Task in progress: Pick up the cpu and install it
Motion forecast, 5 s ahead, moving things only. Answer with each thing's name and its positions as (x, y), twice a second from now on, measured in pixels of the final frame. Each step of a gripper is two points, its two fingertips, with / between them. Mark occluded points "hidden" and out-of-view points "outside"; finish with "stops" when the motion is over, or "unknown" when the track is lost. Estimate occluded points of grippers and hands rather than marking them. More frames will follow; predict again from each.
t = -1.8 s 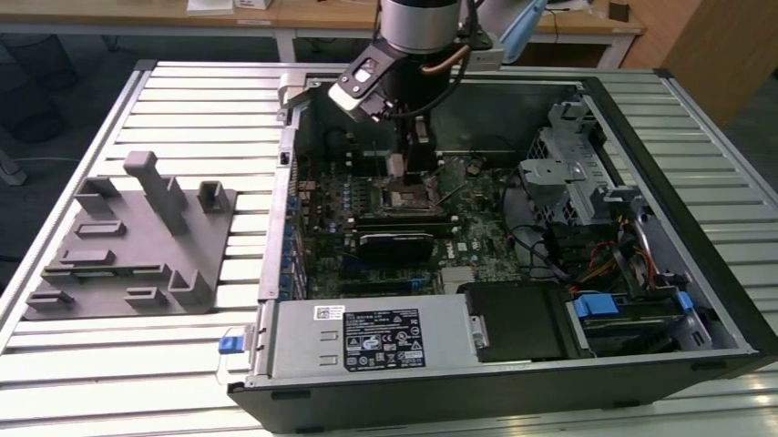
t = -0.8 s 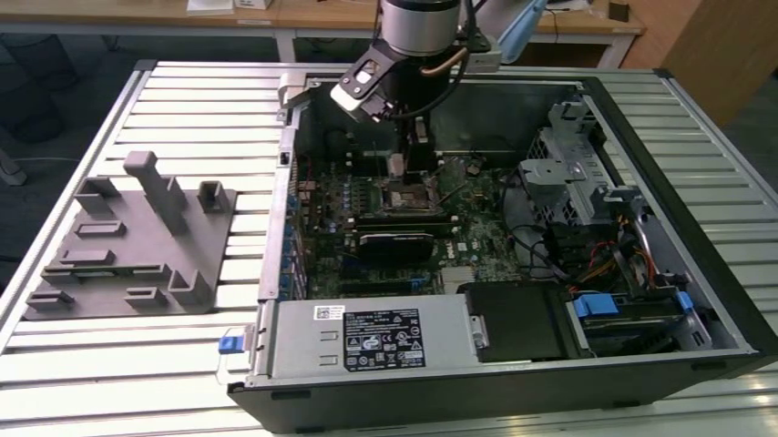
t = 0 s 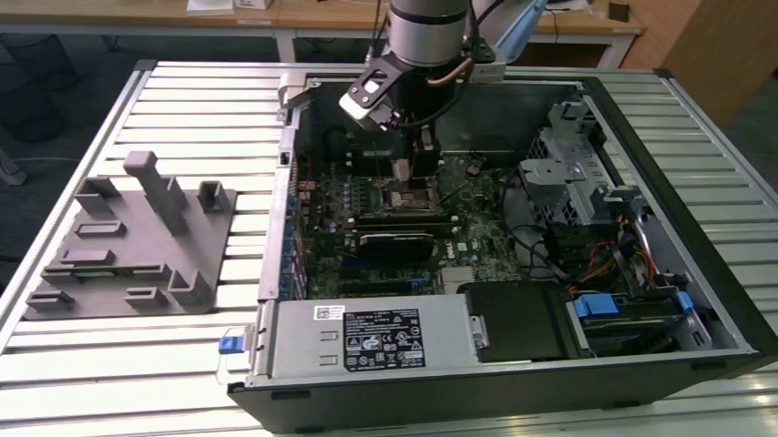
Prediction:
silver cpu chip: (413, 168) (413, 170) (413, 173) (412, 175) (412, 178) (412, 180) (412, 182) stops
gripper: (415, 194)/(410, 172) (416, 196)/(411, 174) (415, 197)/(411, 176) (414, 199)/(410, 178) (414, 201)/(410, 180) (414, 203)/(410, 182) (414, 206)/(409, 185) stops

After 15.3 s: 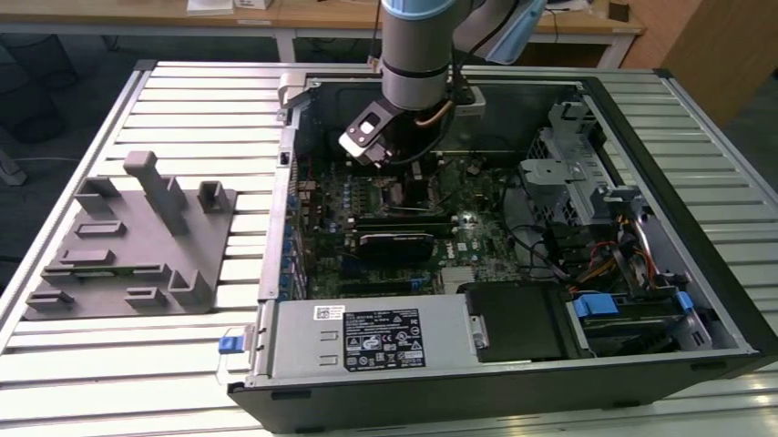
gripper: (409, 214)/(404, 190) (409, 212)/(404, 188) (409, 211)/(404, 187) (409, 211)/(404, 187) (409, 211)/(404, 186) (409, 209)/(404, 185) (409, 209)/(404, 185) (408, 204)/(405, 192) stops

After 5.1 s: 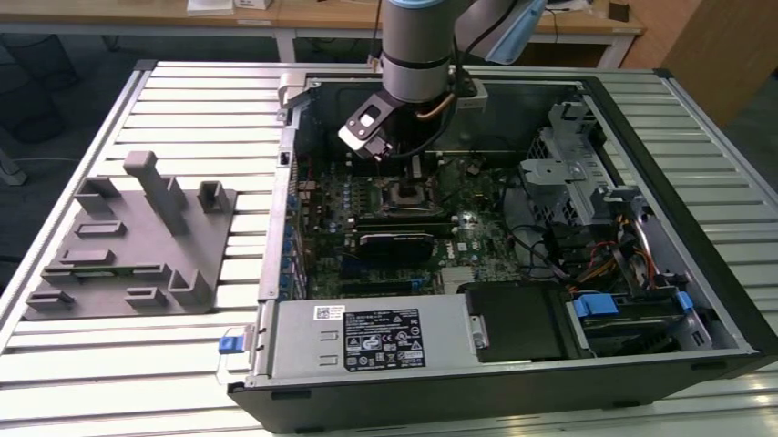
gripper: (407, 199)/(407, 198) (407, 199)/(407, 199) (406, 199)/(406, 199) (406, 199)/(406, 199) (407, 196)/(407, 196) (408, 188)/(408, 188) (409, 178)/(409, 178) stops

